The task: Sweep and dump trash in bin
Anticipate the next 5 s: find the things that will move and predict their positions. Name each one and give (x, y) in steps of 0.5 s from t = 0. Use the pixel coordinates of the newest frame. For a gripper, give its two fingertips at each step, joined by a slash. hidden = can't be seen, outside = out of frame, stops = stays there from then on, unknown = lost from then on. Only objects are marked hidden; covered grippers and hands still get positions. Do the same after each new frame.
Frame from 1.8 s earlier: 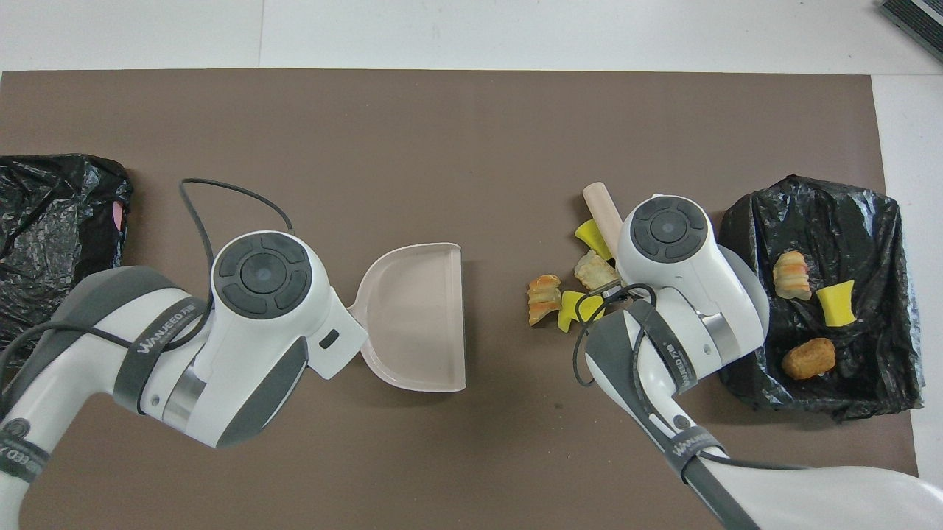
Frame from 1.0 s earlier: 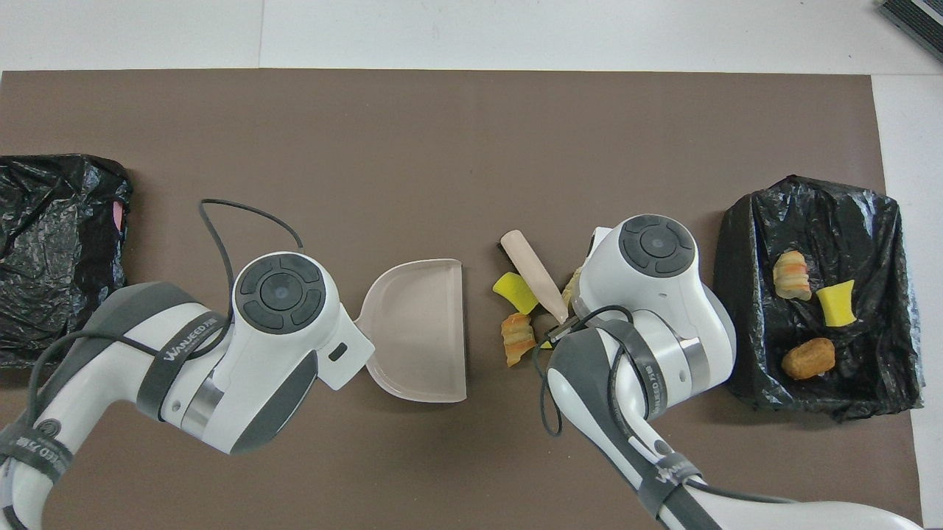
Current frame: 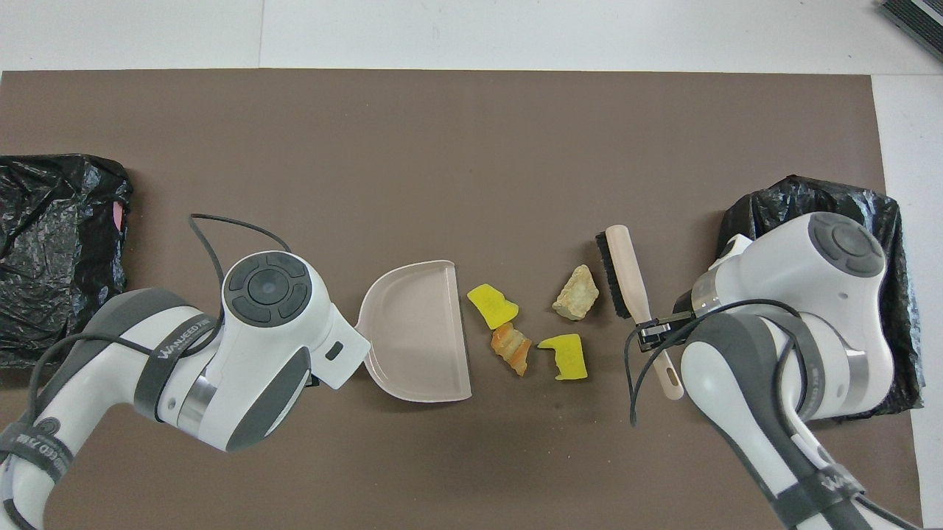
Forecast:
beige dustpan: (395, 333) (392, 328) (392, 328) (390, 328) (382, 324) (375, 321) (351, 305) (298, 284) (178, 269) (31, 284) (3, 317)
beige hand brush: (639, 309) (618, 355) (567, 373) (506, 376) (460, 364) (456, 350) (515, 348) (508, 394) (464, 433) (426, 451) (419, 451)
yellow sponge piece: (492, 305) (492, 305) (476, 304) (447, 312) (400, 312) (373, 311) (340, 298) (286, 278) (164, 267) (13, 278) hidden
yellow sponge piece: (563, 355) (562, 355) (532, 361) (490, 380) (421, 373) (383, 367) (351, 353) (297, 337) (173, 330) (26, 343) hidden
pale bread chunk: (576, 293) (575, 293) (524, 306) (474, 312) (430, 317) (410, 314) (380, 298) (331, 273) (213, 260) (63, 266) hidden
orange croissant piece: (510, 347) (510, 347) (498, 345) (468, 353) (419, 354) (392, 355) (360, 343) (311, 327) (193, 320) (47, 331) hidden
robot's left gripper: (312, 352)/(310, 333) (308, 350)/(306, 331) (309, 350)/(306, 331) (305, 350)/(303, 331) (302, 350)/(299, 332) (299, 349)/(297, 331) (263, 338)/(260, 320) (204, 326)/(199, 306) (62, 328)/(57, 306) outside outside
robot's right gripper: (657, 344)/(643, 346) (631, 388)/(616, 388) (581, 408)/(566, 410) (512, 417)/(498, 419) (446, 411)/(430, 412) (470, 389)/(454, 391) (540, 387)/(523, 390) (529, 444)/(509, 446) (479, 475)/(461, 476) (432, 497)/(415, 498) (429, 495)/(413, 495)

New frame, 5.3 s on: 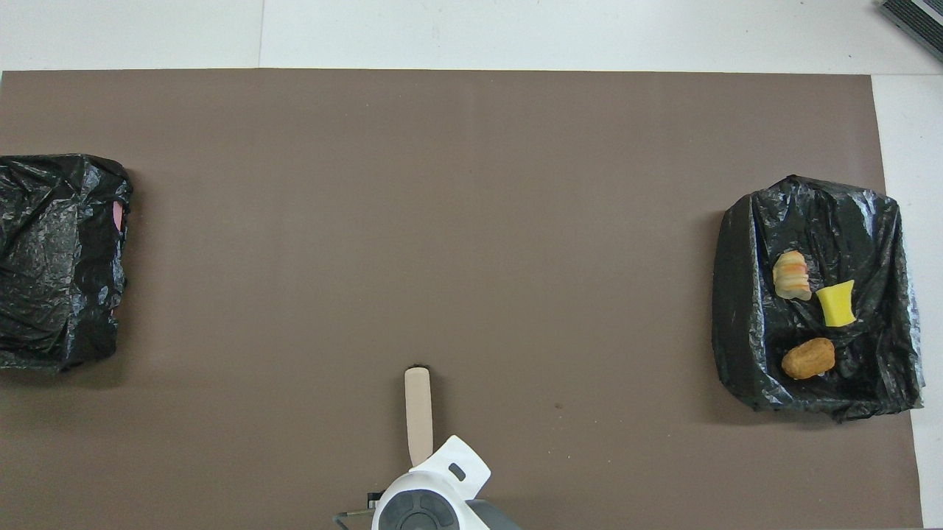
beige dustpan: hidden (0, 180) hidden hidden hidden (51, 192) (194, 205) (343, 209) (401, 204) (414, 212) (428, 221)
yellow sponge piece: hidden (21, 305) (32, 318) (40, 327) (40, 327) (40, 327) (40, 327) hidden (40, 327) stops
robot's left gripper: outside outside outside outside outside outside (133, 316)/(111, 301) (322, 296)/(301, 291) (398, 271)/(379, 270) (421, 277)/(402, 277) (439, 285)/(421, 285)
robot's right gripper: (437, 495)/(406, 496) (473, 477)/(407, 477) (567, 414)/(492, 426) (708, 316)/(634, 341) (845, 285)/(767, 298) (909, 270)/(828, 269) stops

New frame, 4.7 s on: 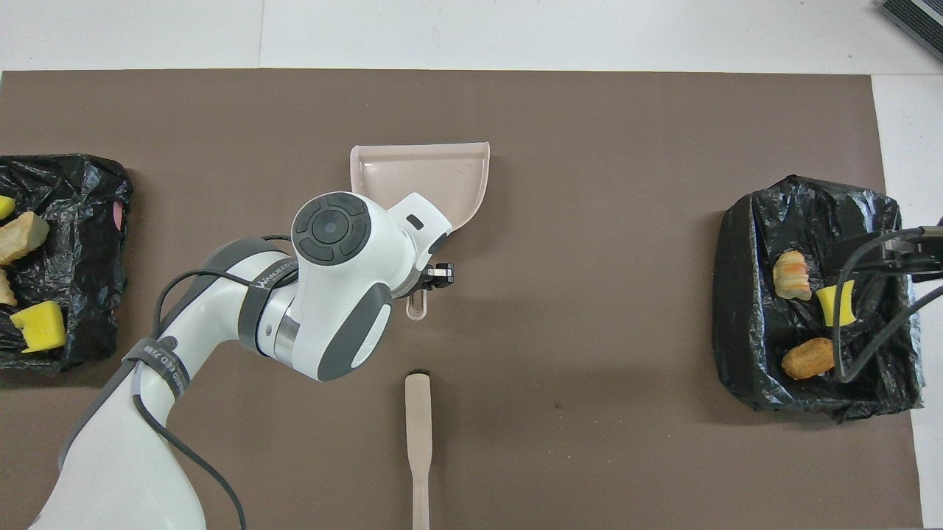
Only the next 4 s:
robot's left gripper: (428, 281)/(409, 282) (441, 286)/(423, 286) (420, 271)/(378, 275) (354, 248)/(295, 257) (244, 255)/(179, 261) (177, 268)/(103, 273) (74, 276)/outside stops

